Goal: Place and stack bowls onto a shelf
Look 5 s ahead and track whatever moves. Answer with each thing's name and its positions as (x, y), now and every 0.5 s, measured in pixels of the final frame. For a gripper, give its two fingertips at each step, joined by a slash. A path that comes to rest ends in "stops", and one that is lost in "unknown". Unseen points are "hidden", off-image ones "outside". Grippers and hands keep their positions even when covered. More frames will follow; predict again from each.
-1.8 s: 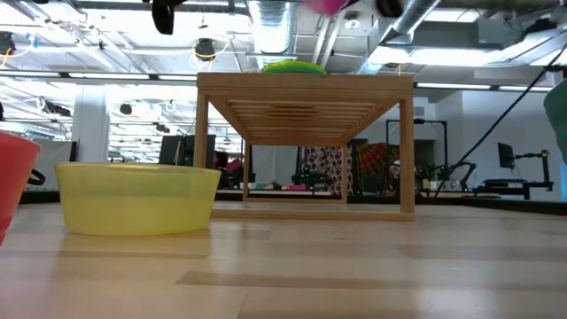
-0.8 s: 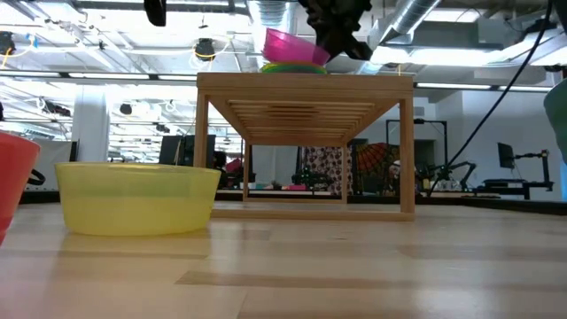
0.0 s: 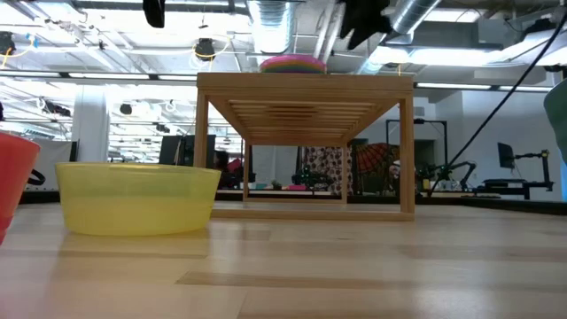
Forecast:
yellow bowl: (137, 198) (137, 198) (137, 198) (135, 198) (133, 197) (130, 196) (131, 64) (212, 5) (284, 28) (293, 52) (293, 60)
robot's left gripper: outside outside outside (143, 53)/(141, 33) (105, 148)/(114, 135) (89, 204)/(98, 199) (101, 108)/(101, 108) outside (281, 49)/(281, 49) (279, 63)/(279, 62) (278, 46)/(285, 35)
robot's right gripper: (341, 39)/(349, 50) (400, 36)/(405, 53) (391, 8)/(395, 28) (392, 12)/(397, 31) (396, 19)/(401, 37) (399, 24)/(404, 42) (397, 31)/(404, 47) stops

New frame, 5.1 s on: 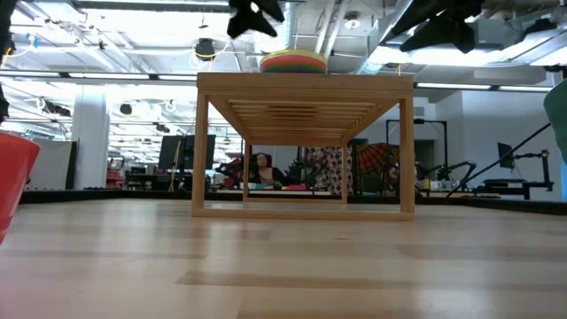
orange bowl: (7, 187) (7, 187) (7, 187) (7, 187) (7, 187) (8, 188) (15, 191) (30, 197) hidden hidden (294, 28)
robot's left gripper: (277, 35)/(283, 22) outside outside (201, 3)/outside (127, 79)/(83, 34) (48, 152)/outside (57, 188)/outside (67, 225)/(46, 226) (161, 29)/(161, 29) (258, 1)/(258, 1) (281, 54)/(281, 54)
robot's right gripper: (394, 34)/(401, 50) (383, 51)/(392, 66) (379, 35)/(387, 52) (380, 37)/(388, 53) (392, 53)/(399, 67) (393, 56)/(399, 67) (393, 56)/(399, 67) (393, 55)/(399, 67) (392, 57)/(399, 68) (386, 49)/(395, 64) (385, 48)/(395, 64)

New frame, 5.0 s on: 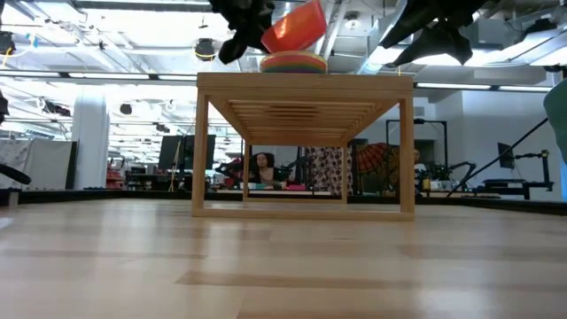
orange bowl: (294, 28) (296, 44) (294, 58) stops
robot's left gripper: (281, 54)/(281, 54) (281, 65)/(282, 63) (267, 46)/(274, 37) outside outside stops
robot's right gripper: (385, 48)/(395, 64) (386, 50)/(396, 65) (385, 47)/(395, 63) (372, 27)/(381, 46) (373, 24)/(381, 43) (481, 5)/(480, 44) outside outside outside outside (326, 79)/(326, 79)

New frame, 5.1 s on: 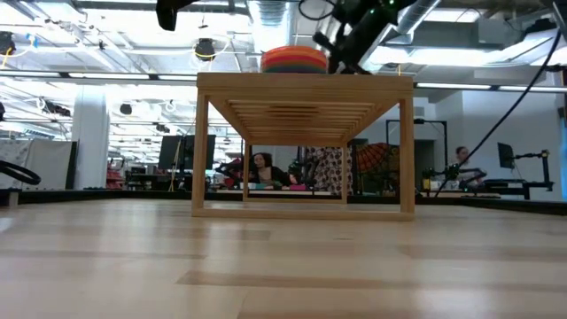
robot's right gripper: (323, 87)/(324, 87) (322, 89)/(324, 91) (318, 83)/(325, 90) (326, 61)/(339, 73) (354, 50)/(363, 64) outside/(374, 10) outside/(370, 14) outside/(370, 17) (371, 3)/(374, 25) stops

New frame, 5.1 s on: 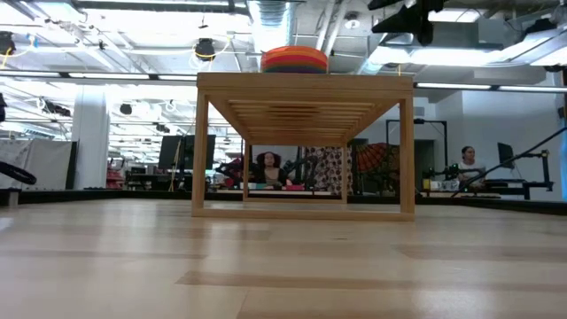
robot's left gripper: outside (272, 35)/(272, 35) (276, 76)/(276, 76) (274, 62)/(283, 55) (283, 48)/(285, 47) (296, 41)/(296, 41) (285, 58)/(285, 58) (275, 81)/(275, 81) (274, 44)/(274, 44) outside outside
robot's right gripper: (369, 8)/(373, 30) (357, 13)/(361, 36) outside/(366, 8) outside/(366, 11) outside/(365, 11) outside/(366, 11) outside/(366, 14) outside/(366, 14) outside/(361, 8) outside/(355, 17) outside/(353, 11)

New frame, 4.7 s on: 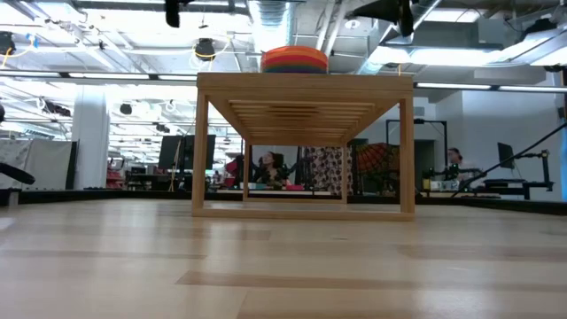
robot's right gripper: outside/(353, 13) outside outside outside outside outside outside (325, 27)/(325, 28) (324, 77)/(327, 80) (324, 66)/(328, 70) (312, 46)/(325, 61)

